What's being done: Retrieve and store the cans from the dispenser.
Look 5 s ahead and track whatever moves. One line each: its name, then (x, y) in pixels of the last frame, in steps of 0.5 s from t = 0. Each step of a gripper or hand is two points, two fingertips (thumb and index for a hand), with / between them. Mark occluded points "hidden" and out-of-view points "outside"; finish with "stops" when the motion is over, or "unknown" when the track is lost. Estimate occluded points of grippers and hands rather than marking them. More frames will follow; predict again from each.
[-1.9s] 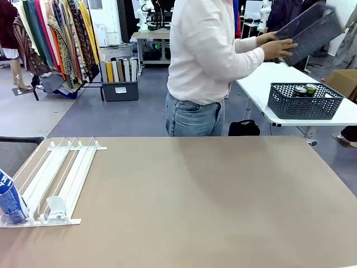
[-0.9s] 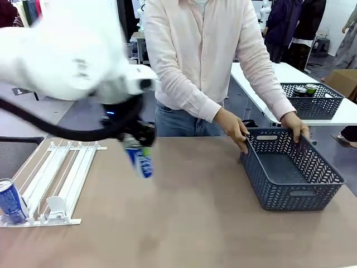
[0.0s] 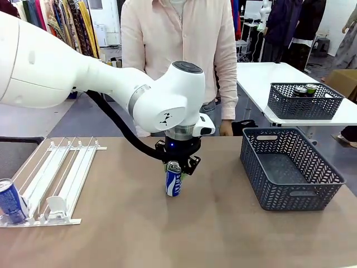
blue Pocari Sweat can: (173, 179) (173, 179) (172, 177) (172, 177) (172, 177) (195, 170) (286, 148) (290, 165) (292, 173) stops
hand on the left: (148, 141)/(144, 147) (151, 140)/(147, 147) (147, 139)/(143, 146) (157, 138)/(153, 145) (172, 141)/(170, 147) (203, 162)/(200, 170) (286, 127)/(289, 133) (268, 122)/(276, 125) (202, 129)/(203, 134) (156, 138)/(152, 144) (159, 139)/(155, 145)
hand on the right: (221, 135)/(225, 142) (214, 136)/(218, 142) (218, 135)/(222, 141) (224, 135)/(228, 142) (227, 135)/(230, 142) (231, 134)/(235, 141) (237, 131)/(239, 138) (240, 125)/(243, 132) (230, 130)/(233, 137) (219, 135)/(223, 142) (222, 135)/(225, 142)
robot's left gripper: (182, 178)/(168, 170) (181, 178)/(167, 170) (185, 173)/(162, 162) (176, 149)/(150, 141) (67, 111)/(44, 127) outside outside outside outside outside (8, 172)/outside

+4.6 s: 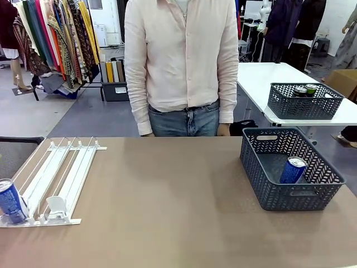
blue Pocari Sweat can: (11, 202) (11, 202) (11, 202) (11, 202) (11, 202) (11, 202) (9, 203) (8, 204) (13, 189) (11, 152) (5, 152)
hand on the left: (154, 139)/(150, 145) (161, 139)/(157, 145) (170, 139)/(166, 146) (180, 140)/(176, 146) (176, 139)/(172, 145) (172, 138)/(168, 145) (168, 138)/(164, 145) stops
hand on the right: (218, 135)/(222, 142) (223, 135)/(227, 142) (229, 136)/(232, 143) (235, 136)/(238, 143) (234, 137)/(237, 143) (233, 137)/(236, 144) stops
robot's left gripper: outside (6, 173)/outside (10, 179)/outside (19, 200)/outside (18, 199)/outside (22, 195)/outside (13, 200)/outside (12, 201)/outside (17, 191)/outside (8, 144)/outside outside

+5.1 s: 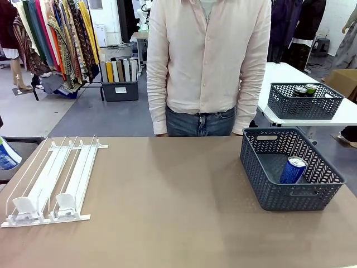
blue Pocari Sweat can: (3, 152) (25, 156) (132, 167) (169, 172) (172, 173) (172, 177) (172, 178) (172, 178) (185, 171) (251, 135) (275, 151)
hand on the left: (168, 139)/(164, 146) (167, 139)/(162, 146) (167, 139)/(163, 146) (167, 139)/(162, 146) (165, 139)/(160, 146) (163, 139)/(158, 145) (169, 130)/(164, 137) (180, 116)/(175, 122) (191, 145)/(195, 150) (250, 125)/(255, 125) (267, 123)/(275, 125)
hand on the right: (231, 138)/(234, 145) (230, 138)/(234, 145) (230, 138)/(233, 145) (229, 138)/(233, 144) (231, 137)/(235, 144) (232, 136)/(235, 143) (231, 136)/(234, 143) (231, 136)/(235, 142) (232, 134)/(235, 141) (233, 130)/(235, 137) (232, 132)/(235, 138)
robot's left gripper: outside (37, 153)/(17, 155) (152, 167)/(135, 164) (179, 174)/(164, 167) (179, 176)/(164, 170) (179, 177)/(162, 171) (183, 173)/(158, 165) (164, 132)/(139, 135) (20, 94)/(3, 126) outside outside

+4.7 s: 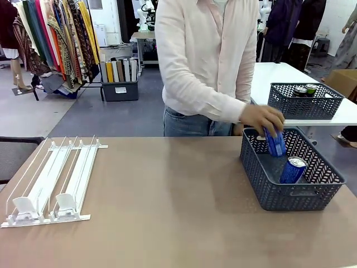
dark gray plastic basket: (290, 169) (290, 169) (290, 169) (290, 169) (290, 169) (304, 121) (318, 74) (305, 64) (282, 78) (285, 83) (286, 84)
blue Pocari Sweat can: (292, 173) (292, 173) (292, 173) (292, 173) (292, 173) (314, 121) (336, 70) (320, 59) (287, 74) (290, 79) (291, 80)
blue Pocari Sweat can: (274, 138) (276, 160) (276, 160) (276, 160) (276, 160) (295, 114) (314, 69) hidden hidden (280, 80) (280, 80)
hand on the left: (277, 124)/(282, 130) (261, 122)/(271, 122) (164, 135)/(160, 141) (177, 129)/(173, 135) (190, 123)/(186, 130) (245, 90)/(245, 97) (299, 58)/(303, 64) (306, 55)/(311, 62) (282, 73)/(284, 80) (259, 89)/(260, 96) (193, 133)/(189, 139)
hand on the right: (233, 131)/(236, 138) (231, 132)/(234, 138) (218, 136)/(221, 142) (233, 127)/(232, 133) (248, 118)/(243, 123) (270, 85)/(271, 87) (291, 51)/(298, 51) outside outside (252, 74)/(257, 68) (241, 121)/(245, 122)

